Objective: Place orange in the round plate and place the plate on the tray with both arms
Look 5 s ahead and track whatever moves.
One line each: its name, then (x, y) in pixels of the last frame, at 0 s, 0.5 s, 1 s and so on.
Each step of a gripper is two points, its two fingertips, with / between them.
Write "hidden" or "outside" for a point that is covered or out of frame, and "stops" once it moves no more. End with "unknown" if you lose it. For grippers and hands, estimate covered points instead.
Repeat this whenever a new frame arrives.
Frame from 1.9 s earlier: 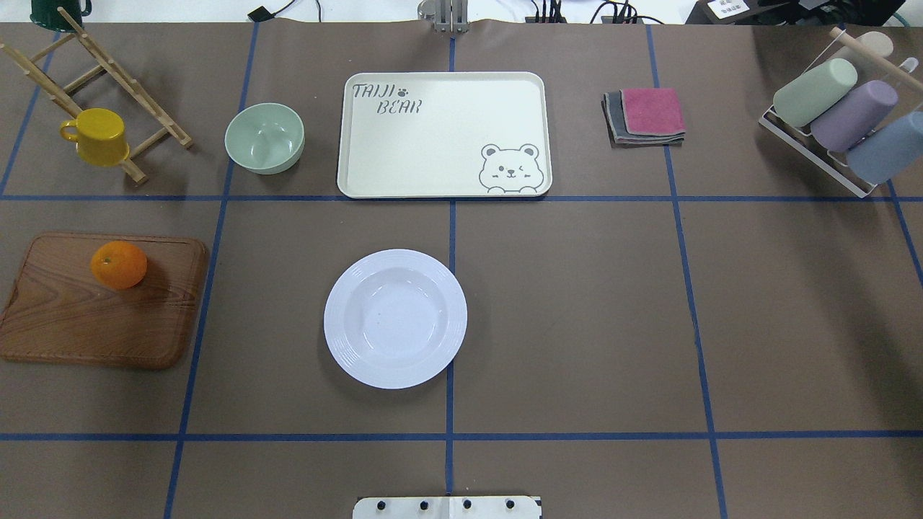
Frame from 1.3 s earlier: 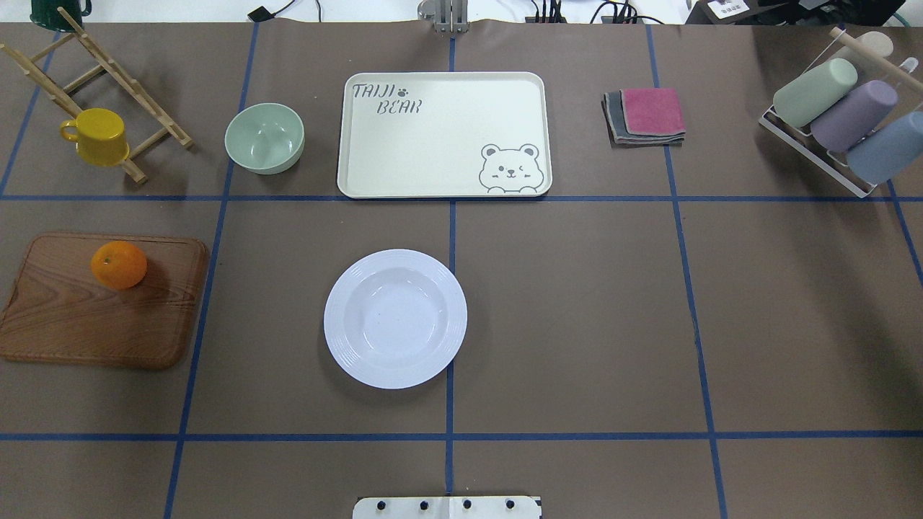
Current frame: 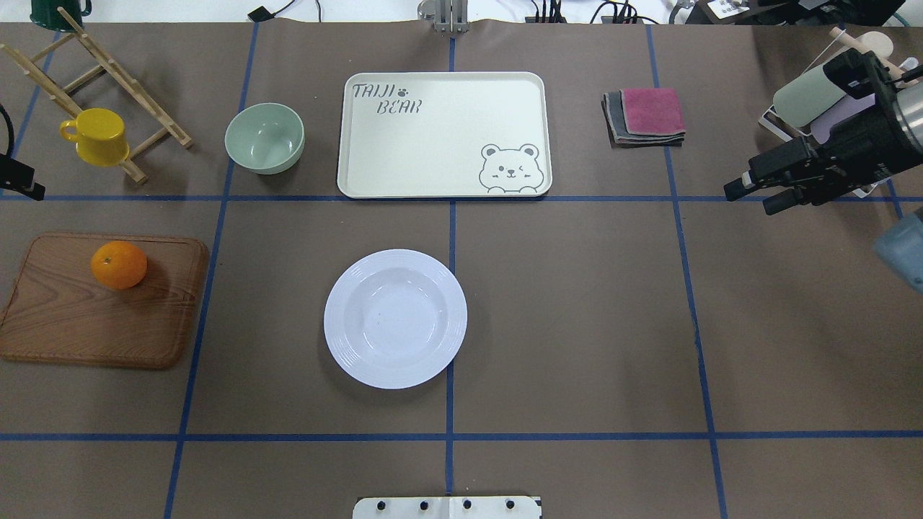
orange: (120, 264) (120, 264) (120, 264) (120, 264) (120, 264) (134, 256) (159, 244) (288, 256) (353, 300) (382, 294) (403, 290)
robot's left gripper: outside/(38, 194) (7, 209)/(64, 205) (69, 245)/(125, 240) (78, 260)/(133, 255) (89, 265)/(142, 261) (104, 263)/(148, 259) (172, 243)/(216, 234) (281, 261)/(327, 250) (339, 312)/(386, 303) (345, 326)/(398, 318) (343, 325)/(399, 317)
robot's right gripper: (722, 198)/(759, 212) (612, 225)/(644, 251) (579, 245)/(609, 272) (569, 250)/(600, 277) (565, 252)/(596, 279) (561, 254)/(591, 280) (521, 279)/(551, 303) (477, 303)/(504, 324) (471, 305)/(498, 322) (454, 303)/(486, 317) (445, 307)/(478, 320)

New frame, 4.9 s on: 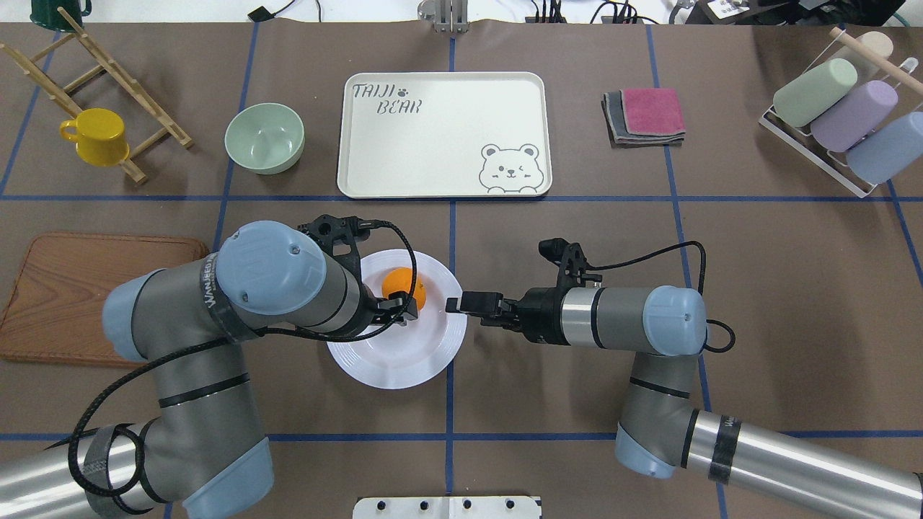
orange: (402, 290) (405, 292) (407, 294) (385, 294) (363, 294) (349, 279) (384, 170) (424, 134) (441, 125) stops
white round plate: (395, 319) (395, 319) (395, 319) (385, 311) (375, 303) (371, 282) (405, 177) (441, 143) (456, 133) stops
robot's left gripper: (345, 326)/(399, 318) (340, 322)/(396, 314) (336, 319)/(392, 311) (322, 307)/(378, 300) (308, 295)/(364, 288) (271, 277)/(329, 271) (199, 228)/(257, 233) (165, 212)/(223, 220) stops
robot's right gripper: (446, 305)/(479, 319) (437, 311)/(469, 323) (423, 316)/(455, 328) (416, 313)/(433, 320) (418, 307)/(422, 308) (416, 288)/(417, 289) (453, 193)/(454, 195) (478, 162)/(478, 164) (487, 159)/(487, 160) (479, 165)/(480, 167) (479, 156)/(490, 175)

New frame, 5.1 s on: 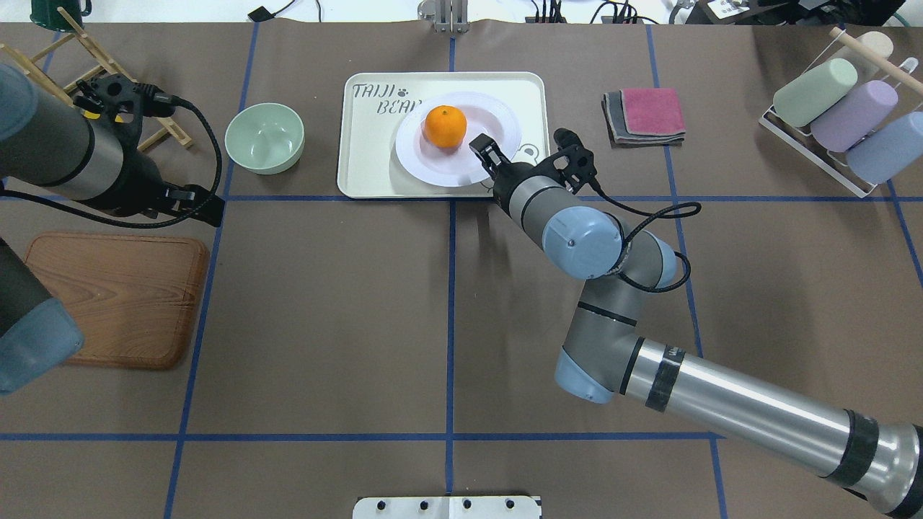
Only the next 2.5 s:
robot's left gripper: (158, 211)/(217, 219) (154, 207)/(212, 215) (90, 191)/(145, 210) outside/(1, 183) outside outside
robot's right gripper: (477, 149)/(496, 175) (506, 152)/(552, 175) (601, 138)/(658, 136) (730, 101)/(791, 88) (888, 139)/outside outside

